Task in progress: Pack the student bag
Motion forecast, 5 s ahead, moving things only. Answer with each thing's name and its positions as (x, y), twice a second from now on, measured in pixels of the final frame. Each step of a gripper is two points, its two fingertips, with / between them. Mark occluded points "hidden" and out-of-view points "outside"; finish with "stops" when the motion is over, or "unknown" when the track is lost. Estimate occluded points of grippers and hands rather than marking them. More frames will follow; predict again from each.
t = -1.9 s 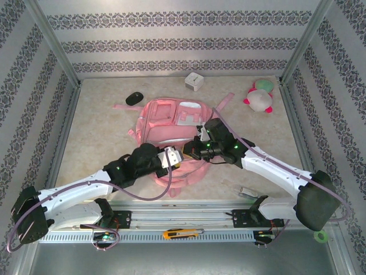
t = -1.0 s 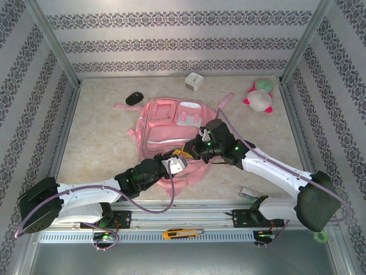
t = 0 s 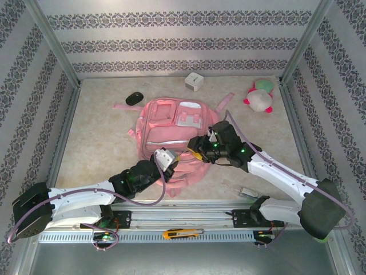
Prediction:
pink backpack: (176, 141) (177, 141) (179, 141) (180, 142) (180, 142) (182, 142) (184, 143) (186, 143) (187, 144) stops
robot's left gripper: (178, 156)/(178, 156) (172, 159)/(172, 159) (155, 155)/(155, 155) (156, 153)/(156, 153) (153, 149)/(153, 149) (139, 138)/(139, 138) (144, 133)/(154, 139) (155, 148)/(160, 160) (164, 151)/(167, 161) (167, 151)/(169, 156) (164, 145)/(164, 146)
robot's right gripper: (187, 147)/(193, 153) (191, 148)/(191, 148) (202, 143)/(205, 145) (176, 155)/(181, 144) (172, 149)/(172, 149) (181, 148)/(181, 147) (184, 148)/(184, 148) (189, 152)/(189, 151) (188, 152)/(188, 151) (188, 151)/(188, 150) (189, 147)/(189, 147)

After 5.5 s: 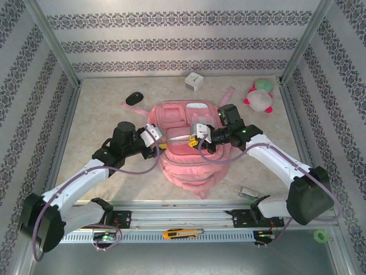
pink backpack: (190, 144) (190, 144) (189, 144) (182, 145) (174, 141) stops
robot's left gripper: (159, 133)/(166, 145) (174, 137)/(177, 149) (170, 138)/(171, 140) (157, 133)/(162, 142) (161, 127)/(167, 140) (169, 129)/(170, 130) (168, 128)/(168, 129) (167, 128)/(168, 130) (167, 129)/(167, 130) stops
robot's right gripper: (188, 144)/(188, 144) (187, 145)/(187, 145) (200, 142)/(202, 134) (194, 138)/(194, 138) (181, 135)/(181, 134) (183, 135)/(184, 131) (219, 151)/(224, 140) (240, 188)/(244, 176) (239, 196)/(242, 183) (237, 198)/(240, 184) (239, 192)/(241, 185)

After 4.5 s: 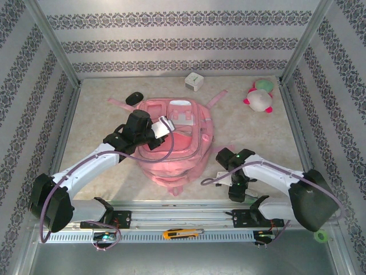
small silver stapler: (248, 194) (249, 191) (243, 184) (215, 169) (191, 156) (183, 150) (175, 144) (170, 141) stops
robot's right gripper: (237, 198)/(240, 184) (239, 192)/(241, 185) (233, 181)/(236, 174) (217, 165)/(219, 156) (187, 157)/(185, 150) (177, 156)/(173, 149) (176, 150)/(171, 137) (176, 160)/(178, 148) (169, 150)/(176, 151) (171, 147)/(177, 150) (165, 145)/(168, 146)

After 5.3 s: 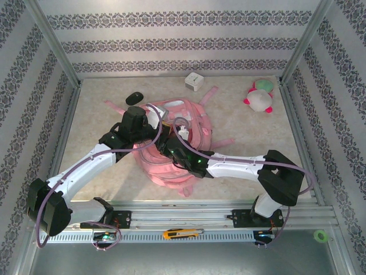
robot's left gripper: (170, 126)/(171, 127) (170, 131)/(171, 131) (171, 146)/(177, 160) (148, 128)/(163, 133) (142, 155)/(155, 155) (132, 142)/(147, 141) (125, 140)/(140, 138) (132, 143)/(145, 149) (145, 151)/(149, 166) (154, 151)/(157, 161) (156, 153)/(156, 156)
robot's right gripper: (160, 141)/(163, 143) (186, 140)/(194, 142) (196, 140)/(209, 142) (189, 133)/(204, 130) (191, 152)/(201, 149) (184, 151)/(191, 141) (176, 170)/(174, 159) (178, 159)/(177, 155) (185, 156)/(185, 145) (196, 154)/(205, 146) (208, 159)/(216, 158)

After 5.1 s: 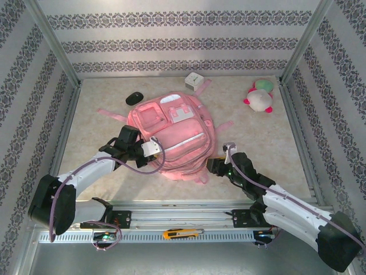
robot's left gripper: (156, 153)/(157, 155) (160, 158)/(161, 160) (166, 164)/(167, 165) (165, 163)/(165, 163) (165, 162)/(165, 162) (165, 162)/(165, 162) (165, 162)/(165, 162) (172, 165)/(174, 167) (168, 145)/(173, 163) (174, 145)/(174, 156) (177, 149)/(177, 150)
robot's right gripper: (208, 160)/(215, 159) (205, 157)/(210, 157) (201, 152)/(207, 153) (195, 152)/(202, 156) (192, 155)/(197, 159) (183, 154)/(188, 159) (183, 154)/(183, 154) (183, 151)/(183, 151) (191, 146)/(191, 146) (191, 146)/(191, 146) (191, 149)/(195, 148)

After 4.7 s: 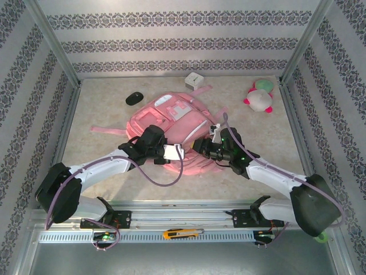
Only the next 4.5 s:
pink backpack: (175, 133) (175, 134) (175, 134) (175, 134) (175, 134) (175, 135) (178, 135) (187, 136) (191, 137) (190, 137)
robot's left gripper: (176, 150)/(176, 151) (177, 150)/(177, 151) (177, 150)/(177, 151) (177, 150)/(177, 151) (175, 148)/(175, 149) (146, 133)/(156, 136) (137, 150)/(144, 148) (148, 132)/(157, 131) (163, 136)/(167, 148) (181, 148)/(181, 160)
robot's right gripper: (191, 145)/(193, 146) (191, 155)/(197, 154) (183, 156)/(190, 152) (186, 153)/(186, 153) (197, 149)/(197, 149) (195, 154)/(195, 154) (188, 165)/(188, 165) (186, 163)/(186, 163) stops

